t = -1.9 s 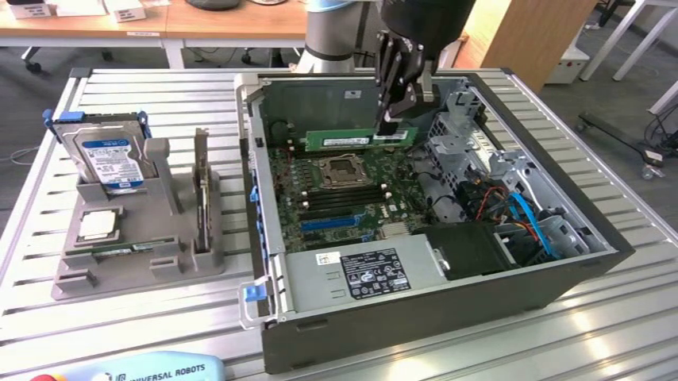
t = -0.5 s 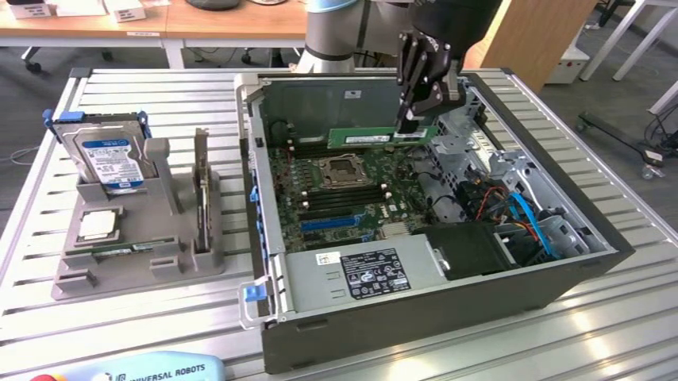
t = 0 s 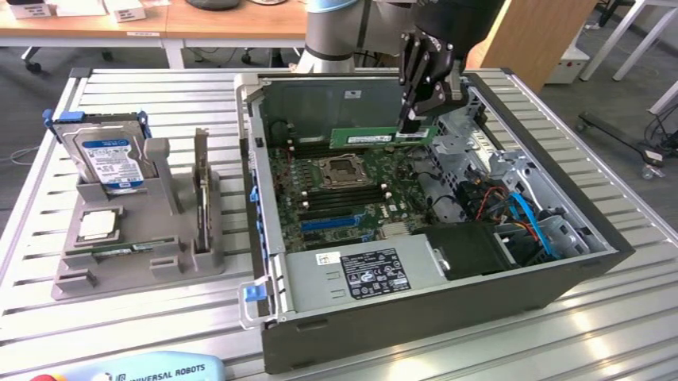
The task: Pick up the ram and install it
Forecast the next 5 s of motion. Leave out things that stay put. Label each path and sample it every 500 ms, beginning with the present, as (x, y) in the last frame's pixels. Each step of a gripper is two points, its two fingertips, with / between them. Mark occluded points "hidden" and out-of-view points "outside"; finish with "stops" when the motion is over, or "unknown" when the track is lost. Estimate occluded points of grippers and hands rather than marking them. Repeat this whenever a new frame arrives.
green RAM stick: (383, 137) (381, 133) (378, 127) (374, 121) (371, 117) (369, 115) (369, 117) (367, 121) (366, 126) (365, 130) (365, 133)
gripper: (405, 129)/(406, 130) (404, 127)/(404, 127) (399, 121)/(400, 121) (394, 113)/(394, 114) (391, 109)/(391, 109) (389, 106)/(389, 107) (388, 108)/(388, 109) (386, 114)/(387, 115) (385, 119)/(385, 120) (383, 124)/(384, 125) (382, 127)/(383, 128)

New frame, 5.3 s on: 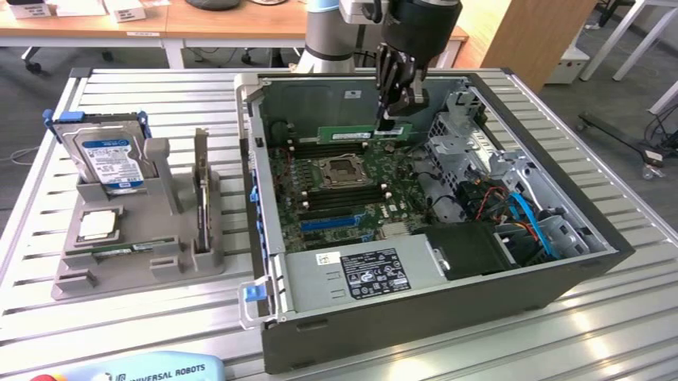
green RAM stick: (364, 134) (364, 134) (364, 135) (363, 136) (362, 139) (362, 142) (361, 145) stops
gripper: (382, 128)/(383, 128) (382, 128)/(383, 128) (382, 128)/(383, 128) (382, 129)/(382, 130) (381, 133)/(381, 133) (380, 137)/(380, 138) stops

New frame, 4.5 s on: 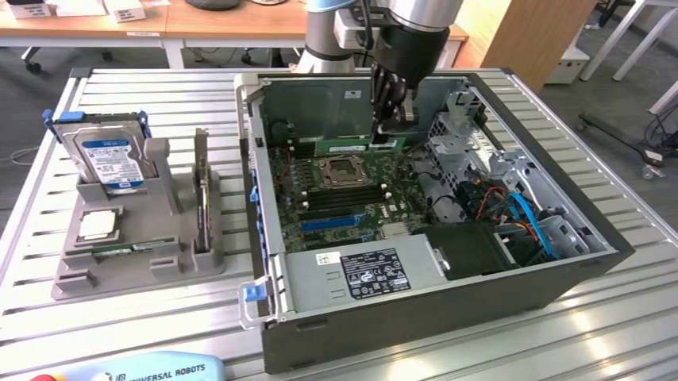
green RAM stick: (360, 147) (359, 148) (359, 150) (358, 152) (357, 156) (357, 158) (357, 159) stops
gripper: (377, 141)/(377, 142) (376, 141)/(376, 142) (375, 144)/(375, 145) (374, 147)/(374, 148) (373, 151)/(373, 151) (372, 153)/(373, 154) (372, 153)/(373, 154) (374, 153)/(374, 154) (374, 154)/(374, 155) stops

